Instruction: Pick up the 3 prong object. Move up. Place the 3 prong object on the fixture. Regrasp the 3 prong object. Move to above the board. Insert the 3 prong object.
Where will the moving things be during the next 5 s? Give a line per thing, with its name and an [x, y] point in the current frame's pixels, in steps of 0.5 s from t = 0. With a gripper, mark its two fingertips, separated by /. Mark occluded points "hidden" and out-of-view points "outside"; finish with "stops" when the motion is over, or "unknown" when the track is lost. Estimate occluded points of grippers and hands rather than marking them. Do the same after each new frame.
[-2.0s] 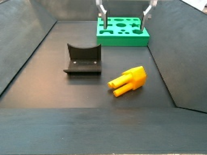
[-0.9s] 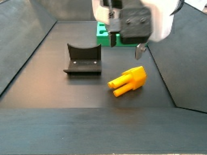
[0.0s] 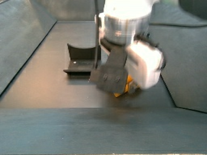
yellow three-prong object: [129, 81] [129, 81] [129, 80] [128, 79] [128, 75] [129, 68] [131, 57] [135, 39] [134, 22] [110, 6] [97, 1]
gripper: [114, 73]/[130, 90] [113, 79]/[128, 96] [112, 82]/[127, 101] [115, 86]/[121, 94] [117, 85]/[123, 93] [117, 80]/[124, 88] [118, 65]/[126, 73] [121, 46]/[130, 54] [112, 25]/[122, 32] [91, 5]/[103, 9] outside/[91, 3]

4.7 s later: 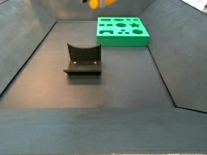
yellow three-prong object: [101, 0] [94, 2] [86, 5] [82, 10] [82, 28] [82, 47] [82, 53] stops
gripper: [85, 2]/[98, 5] outside/[87, 2] [72, 19]/[86, 20] [75, 20]/[89, 20] [78, 36]/[90, 36] [79, 56]/[89, 56] [78, 64]/[88, 64] [71, 59]/[94, 59] [67, 43]/[93, 43] [66, 24]/[93, 23] [68, 5]/[95, 3]

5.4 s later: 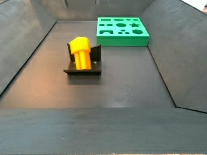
yellow three-prong object: [81, 53] [81, 53] [81, 53] [81, 53] [81, 53] [81, 53] [81, 53] [83, 53] [82, 47] [80, 32] [77, 17]
gripper: [68, 6]/[95, 3] [68, 7]/[95, 4] [68, 6]/[96, 4] [68, 5]/[97, 3] [67, 5]/[96, 2] [72, 27]/[99, 25] [74, 43]/[98, 41] [73, 53]/[97, 51] [78, 52]/[92, 51] [76, 38]/[87, 38] [71, 18]/[84, 18]

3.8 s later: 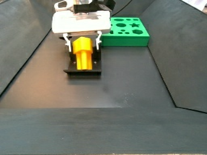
yellow three-prong object: [83, 53] [81, 38] [78, 23] [75, 8] [75, 0] hidden hidden hidden hidden hidden [114, 0]
gripper: [73, 53]/[97, 51] [78, 46]/[88, 45] [73, 26]/[85, 26] [70, 4]/[83, 4] outside outside outside outside outside outside outside

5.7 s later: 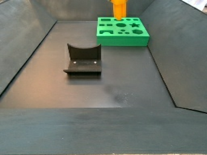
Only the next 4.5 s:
yellow three-prong object: [119, 4] [120, 8] [118, 12] [116, 16] [118, 18] [124, 19] [125, 19] [123, 19] [121, 26] [121, 31]
gripper: outside [116, 5]/[124, 5] [115, 7]/[121, 8] [116, 13]/[119, 16] [118, 15]/[121, 17] [124, 15]/[128, 18] [126, 15]/[129, 17] [124, 15]/[128, 18] [121, 22]/[125, 25] [121, 28]/[125, 30]

